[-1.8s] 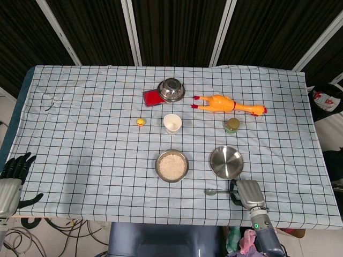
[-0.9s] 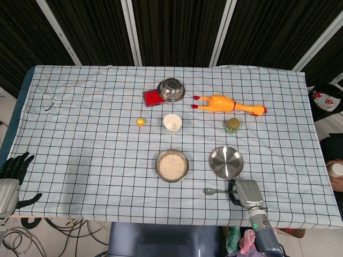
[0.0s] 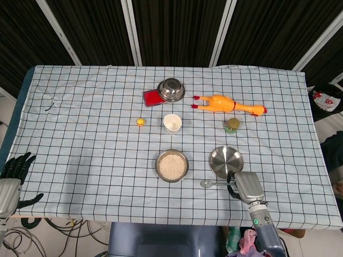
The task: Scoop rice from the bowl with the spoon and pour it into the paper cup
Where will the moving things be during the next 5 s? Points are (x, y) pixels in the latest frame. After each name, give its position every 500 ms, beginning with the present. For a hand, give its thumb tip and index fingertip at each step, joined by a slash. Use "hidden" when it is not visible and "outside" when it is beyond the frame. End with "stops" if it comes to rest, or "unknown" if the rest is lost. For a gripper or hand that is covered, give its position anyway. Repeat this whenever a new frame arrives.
metal spoon: (217, 184) (208, 172) (198, 162) (189, 160) (182, 164) (182, 168) (187, 169) (185, 169) (185, 167) (184, 160) (185, 142)
right robot hand: (229, 185)/(229, 180) (219, 173)/(218, 168) (207, 163)/(205, 158) (193, 161)/(190, 155) (186, 165)/(182, 160) (186, 169)/(183, 163) (193, 170)/(192, 164) (193, 169)/(192, 164) (193, 168)/(192, 162) (193, 161)/(192, 155) (194, 143)/(193, 137)

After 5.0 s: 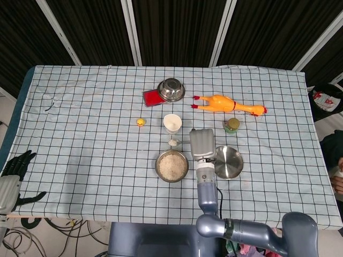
metal spoon: (185, 142) (187, 119) (195, 118) (190, 120) (184, 119) (180, 120) (178, 120) (184, 122) (219, 143) (240, 161) (239, 165)
left robot hand: (46, 192)/(36, 153) (47, 191)/(35, 152) (47, 192)/(36, 153) (48, 192)/(36, 153) (49, 192)/(37, 153) (49, 192)/(37, 153) (50, 193)/(38, 153) (50, 193)/(38, 154) (52, 196)/(41, 156) (52, 198)/(42, 158) (51, 198)/(42, 159)
right robot hand: (194, 143)/(193, 137) (196, 120)/(195, 115) (202, 119)/(200, 114) (195, 120)/(193, 115) (186, 119)/(184, 113) (182, 120)/(177, 115) (179, 120)/(174, 114) (187, 122)/(184, 116) (222, 144)/(220, 137) (245, 162)/(244, 156) (248, 166)/(247, 153)

